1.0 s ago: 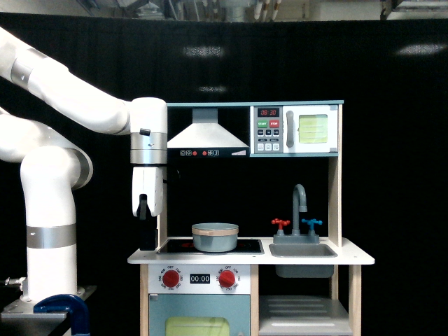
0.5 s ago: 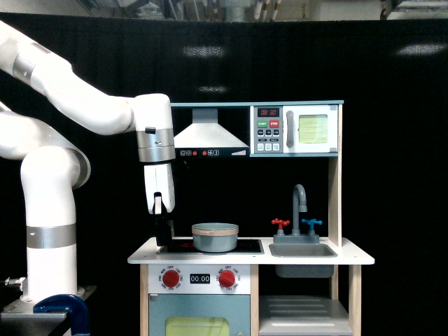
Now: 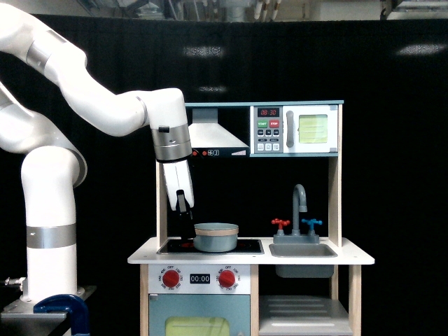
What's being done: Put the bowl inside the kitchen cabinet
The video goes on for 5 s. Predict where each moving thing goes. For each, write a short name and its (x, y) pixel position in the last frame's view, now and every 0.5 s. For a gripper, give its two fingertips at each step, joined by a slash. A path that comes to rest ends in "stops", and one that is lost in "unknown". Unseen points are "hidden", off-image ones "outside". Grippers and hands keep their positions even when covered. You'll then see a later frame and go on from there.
gripper: (186, 219)/(191, 234) (198, 210)/(207, 229) (207, 208)/(217, 227) (213, 211)/(223, 232) (214, 211)/(227, 232) (217, 212)/(231, 232) (218, 216)/(233, 236) (220, 219)/(234, 239) (225, 232)/(228, 236) (226, 235)/(226, 235) (229, 230)/(229, 230)

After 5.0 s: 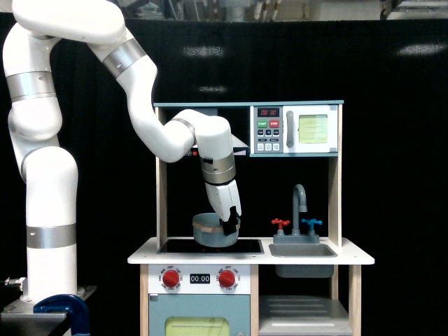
gray-blue bowl with tan handle: (216, 230) (220, 236) (226, 255) (253, 276) (273, 307) (305, 314) (309, 305) (305, 306) (298, 309) (298, 314) (298, 314)
gripper: (229, 230)/(229, 230) (232, 240)/(232, 240) (245, 257)/(245, 257) (271, 280)/(271, 280) (294, 309)/(294, 309) (322, 316)/(322, 316) (327, 309)/(327, 309) (322, 309)/(322, 309) (308, 299)/(325, 321) (300, 295)/(320, 321) (299, 295)/(320, 322)

